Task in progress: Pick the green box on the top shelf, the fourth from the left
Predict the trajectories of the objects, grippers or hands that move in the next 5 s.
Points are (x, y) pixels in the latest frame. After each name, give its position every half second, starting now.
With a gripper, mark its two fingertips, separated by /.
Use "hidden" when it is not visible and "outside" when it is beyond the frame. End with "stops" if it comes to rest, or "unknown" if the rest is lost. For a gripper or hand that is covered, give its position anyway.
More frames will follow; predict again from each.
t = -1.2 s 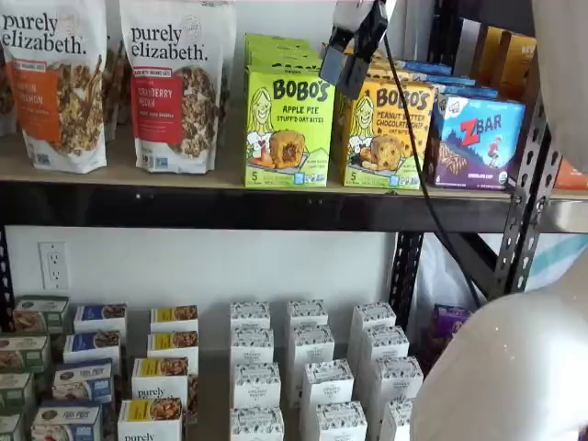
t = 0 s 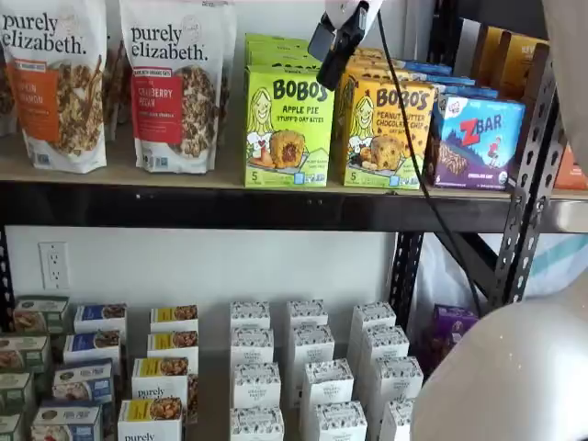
black two-finger gripper: (315, 55)/(326, 86) (313, 58)/(324, 87) (311, 60)/(322, 88) (309, 62)/(320, 89) (310, 71)/(320, 97) (310, 79)/(319, 108) (308, 82)/(316, 111) (306, 85)/(312, 114) (304, 88)/(310, 117) (304, 92)/(310, 117) (306, 102)/(309, 116)

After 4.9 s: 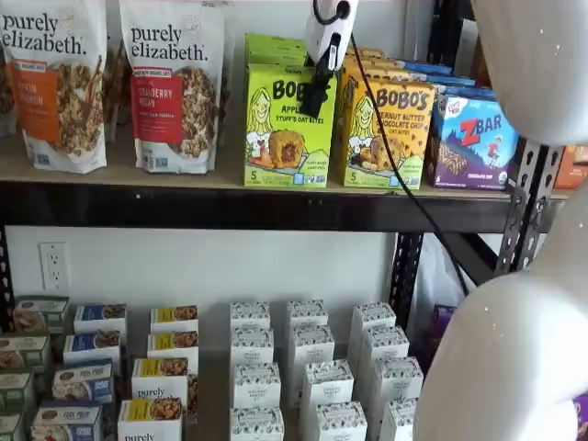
green Bobo's apple pie box: (288, 127) (288, 127) (288, 124) (287, 122) (286, 119) (286, 114) (290, 107) (295, 98) (307, 98) (319, 106) (329, 118)
black two-finger gripper: (306, 101)/(310, 116) (306, 104)/(309, 116) (307, 102)/(309, 113) (306, 99)/(309, 110) (305, 96)/(308, 107) (305, 91)/(308, 102) (309, 83)/(312, 93) (316, 77)/(320, 86) (329, 77)/(333, 86) (341, 84)/(345, 94) (350, 95)/(354, 104)

